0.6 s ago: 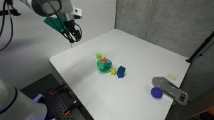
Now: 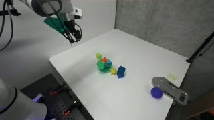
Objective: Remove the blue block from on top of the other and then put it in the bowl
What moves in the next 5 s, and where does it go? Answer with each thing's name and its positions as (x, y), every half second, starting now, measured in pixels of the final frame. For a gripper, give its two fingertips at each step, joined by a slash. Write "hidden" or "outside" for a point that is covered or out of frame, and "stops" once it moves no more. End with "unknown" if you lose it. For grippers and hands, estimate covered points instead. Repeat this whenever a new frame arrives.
gripper: (77, 42)/(69, 36) (77, 42)/(69, 36) (79, 42)/(71, 36) (86, 38)/(78, 32) (98, 42)/(91, 35) (109, 52)/(102, 45) (118, 58)/(110, 54) (119, 58)/(112, 53) (124, 66)/(117, 61) (125, 72)/(117, 67) (124, 71)/(119, 68)

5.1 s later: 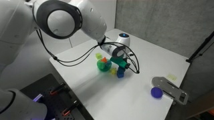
dark blue block: (122, 69) (120, 60) (113, 56) (106, 53) (105, 57) stops
gripper: (124, 70)/(120, 67) (123, 61)/(119, 58) (114, 55)/(110, 52) (109, 53)/(105, 51) (107, 59)/(103, 57) (108, 61)/(103, 58) (109, 60)/(102, 57) (110, 55)/(103, 52) (110, 51)/(103, 46) (109, 46)/(101, 42) (106, 44)/(97, 40)

